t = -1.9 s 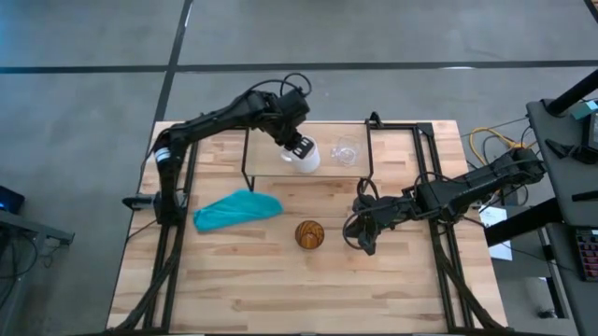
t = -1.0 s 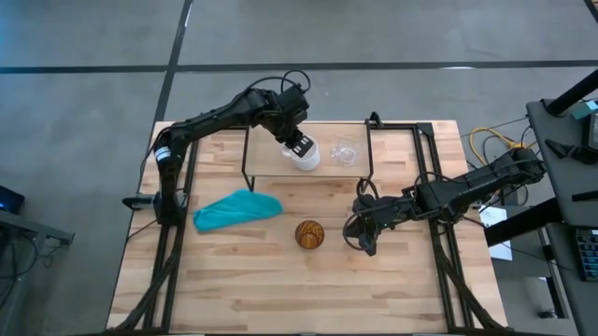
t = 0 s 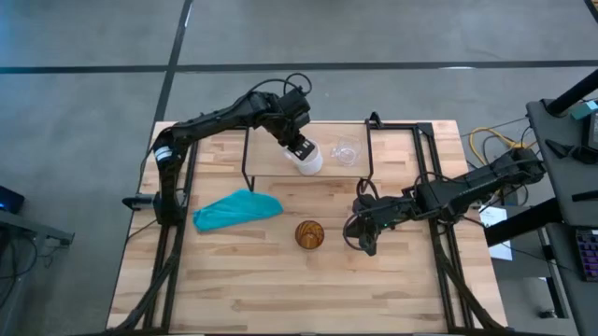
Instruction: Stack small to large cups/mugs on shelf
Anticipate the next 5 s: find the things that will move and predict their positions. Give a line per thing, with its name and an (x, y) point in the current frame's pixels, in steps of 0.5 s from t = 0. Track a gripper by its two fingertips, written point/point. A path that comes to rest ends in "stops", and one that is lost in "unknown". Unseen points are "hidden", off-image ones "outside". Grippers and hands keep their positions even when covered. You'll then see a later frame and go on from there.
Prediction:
robot's left gripper: (304, 143)/(304, 143) (307, 139)/(308, 139) (308, 139)/(308, 140) (308, 141)/(308, 142) (309, 137)/(312, 140) (309, 135)/(311, 138) (308, 134)/(310, 137) (306, 132)/(309, 134) (306, 129)/(308, 132) (305, 127)/(308, 130) (289, 131)/(291, 134)
robot's right gripper: (343, 234)/(343, 232) (338, 203)/(339, 200) (329, 175)/(330, 173) (328, 155)/(330, 153) (327, 153)/(328, 151) (320, 160)/(322, 158) (315, 162)/(317, 160) (315, 168)/(317, 166) (315, 172)/(316, 170) (315, 176)/(316, 174) (313, 208)/(313, 205)

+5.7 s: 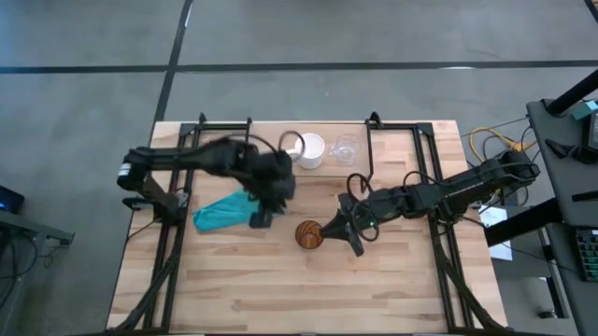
robot's left gripper: (288, 204)/(286, 209) (303, 231)/(301, 236) (308, 239)/(306, 244) (310, 246)/(307, 250) (309, 245)/(307, 249) (310, 247)/(308, 251) (311, 247)/(309, 252) (313, 247)/(313, 248) (294, 221)/(294, 222) (272, 175)/(272, 175) (270, 159)/(270, 160)
robot's right gripper: (320, 234)/(320, 232) (326, 240)/(326, 238) (328, 241)/(328, 239) (329, 241)/(329, 238) (337, 237)/(337, 235) (358, 241)/(357, 238) (365, 237)/(364, 235) stops

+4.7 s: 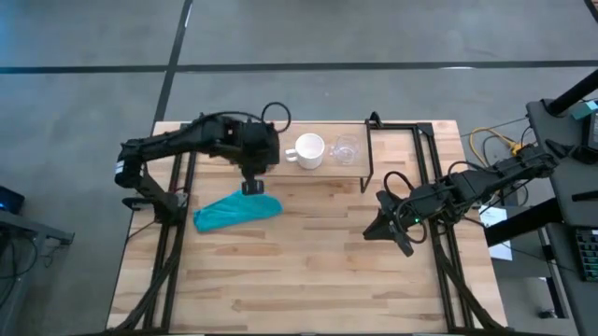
robot's left gripper: (268, 164)/(268, 164) (271, 158)/(271, 159) (276, 153)/(276, 154) (271, 152)/(271, 153) (271, 151)/(271, 152) (270, 144)/(271, 149) (277, 141)/(278, 147) (311, 161)/(311, 167) (326, 165)/(326, 171) (326, 159)/(327, 165) (326, 160)/(327, 166)

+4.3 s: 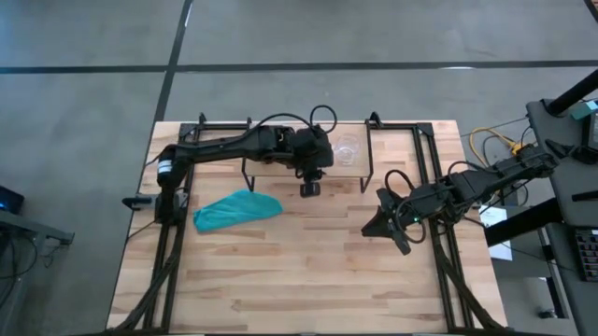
robot's left gripper: (327, 162)/(327, 168) (325, 162)/(325, 168) (326, 155)/(327, 161) (325, 152)/(326, 157) (332, 177)/(332, 183) (292, 175)/(292, 181) (236, 146)/(236, 152) (199, 143)/(197, 149) (188, 157)/(186, 163) (196, 165)/(195, 171) (214, 175)/(213, 180)
robot's right gripper: (362, 234)/(362, 232) (362, 234)/(362, 232) (362, 234)/(362, 232) (362, 234)/(361, 232) (362, 234)/(361, 232) (368, 232)/(366, 229) (423, 220)/(420, 217) (436, 205)/(433, 202) (433, 203)/(431, 200) (426, 203)/(424, 200) (412, 209)/(410, 206)

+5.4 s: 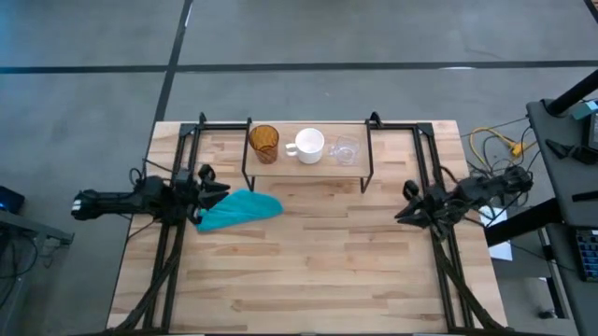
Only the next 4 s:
robot's right gripper: (397, 220)/(396, 217) (390, 228)/(389, 225) stops

